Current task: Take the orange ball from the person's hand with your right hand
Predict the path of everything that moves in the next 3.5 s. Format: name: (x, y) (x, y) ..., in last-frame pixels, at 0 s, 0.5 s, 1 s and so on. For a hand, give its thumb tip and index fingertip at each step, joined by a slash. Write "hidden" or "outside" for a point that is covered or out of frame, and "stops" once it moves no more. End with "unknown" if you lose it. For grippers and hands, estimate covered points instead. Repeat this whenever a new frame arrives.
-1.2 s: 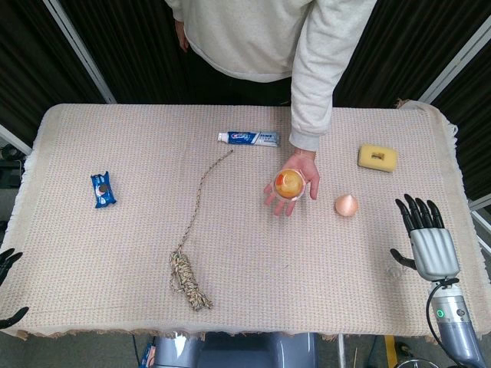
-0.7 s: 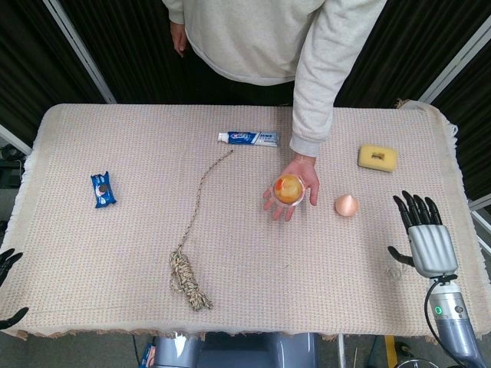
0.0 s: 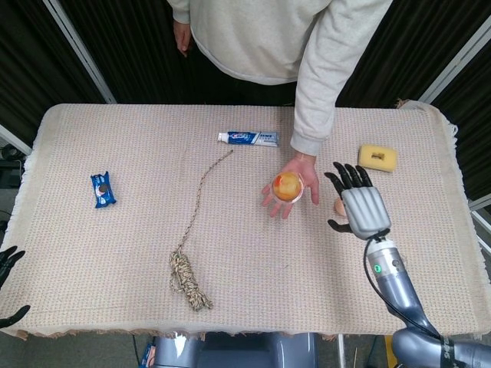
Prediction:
orange jelly cup: (287, 186) (284, 184) (284, 183) (281, 183) (301, 188) (347, 210) (360, 235) (352, 243)
right robot hand: (328, 221)/(325, 173) (286, 209)/(279, 167) (281, 199)/(278, 165) (278, 196)/(275, 166) (299, 201)/(297, 170) (344, 223)/(344, 192) (359, 248)/(360, 213) (356, 257)/(354, 213)
human hand on the right: (316, 204)/(284, 219) (313, 199)/(281, 215) (312, 198)/(280, 214) (309, 198)/(276, 213) stops

